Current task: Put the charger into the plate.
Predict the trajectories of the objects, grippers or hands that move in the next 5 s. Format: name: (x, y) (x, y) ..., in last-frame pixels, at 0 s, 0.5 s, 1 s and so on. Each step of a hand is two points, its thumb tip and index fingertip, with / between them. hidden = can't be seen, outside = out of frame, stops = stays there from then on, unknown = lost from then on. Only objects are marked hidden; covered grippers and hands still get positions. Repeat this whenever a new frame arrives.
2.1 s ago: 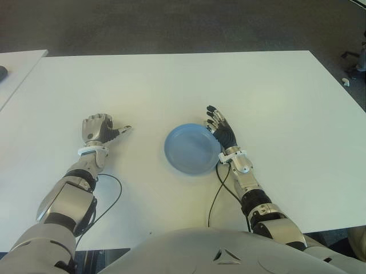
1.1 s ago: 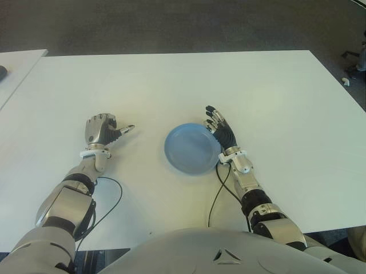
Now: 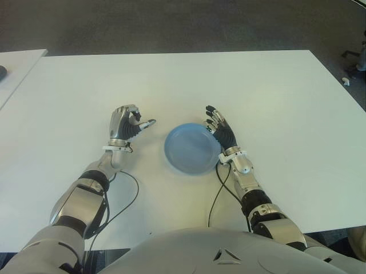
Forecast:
white charger: (129, 127) (140, 119) (152, 115) (162, 115) (183, 120) (190, 126) (193, 133) (197, 147) (198, 150) stops
left robot hand: (155, 120)/(138, 119) (165, 111)/(148, 108) (176, 111)/(160, 105) (186, 114)/(170, 107) (210, 120)/(193, 111) (215, 129)/(201, 118) (215, 134)/(205, 119) (213, 139)/(216, 110) (213, 140)/(219, 101) (213, 139)/(220, 96) (209, 132)/(215, 90)

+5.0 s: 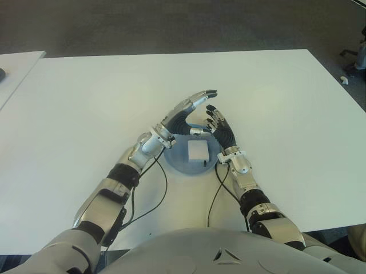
left robot hand: (210, 134)/(217, 91) (191, 119)/(191, 87) (168, 119)/(165, 93) (145, 118)/(138, 99) (146, 119)/(138, 103) (150, 120)/(142, 107) (153, 121)/(146, 108) (154, 121)/(147, 108) (154, 121)/(147, 108) (153, 120)/(144, 107) (152, 119)/(143, 106)
right robot hand: (205, 121)/(207, 106) (205, 121)/(207, 106) (205, 121)/(207, 106) (205, 121)/(208, 106) (204, 121)/(208, 105) (207, 119)/(212, 104) (218, 115)/(226, 103) (224, 113)/(233, 103) stops

